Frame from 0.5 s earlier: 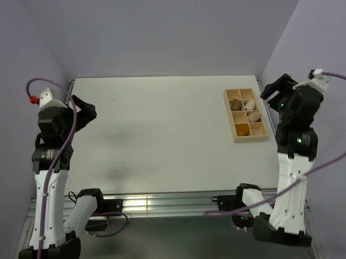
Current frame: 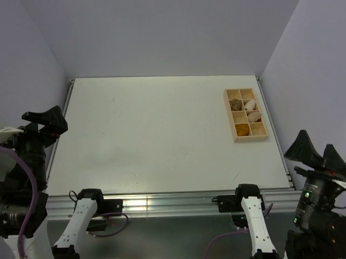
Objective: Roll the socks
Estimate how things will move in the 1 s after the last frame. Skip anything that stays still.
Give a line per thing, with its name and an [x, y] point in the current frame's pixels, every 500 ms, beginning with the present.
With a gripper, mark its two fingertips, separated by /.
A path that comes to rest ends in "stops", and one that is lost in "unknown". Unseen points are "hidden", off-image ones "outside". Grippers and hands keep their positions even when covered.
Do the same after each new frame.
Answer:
robot's left gripper: [36, 120]/[57, 105] [17, 141]/[37, 123] [22, 142]/[40, 124]
robot's right gripper: [306, 127]/[329, 140] [312, 144]/[335, 153] [305, 139]/[329, 149]

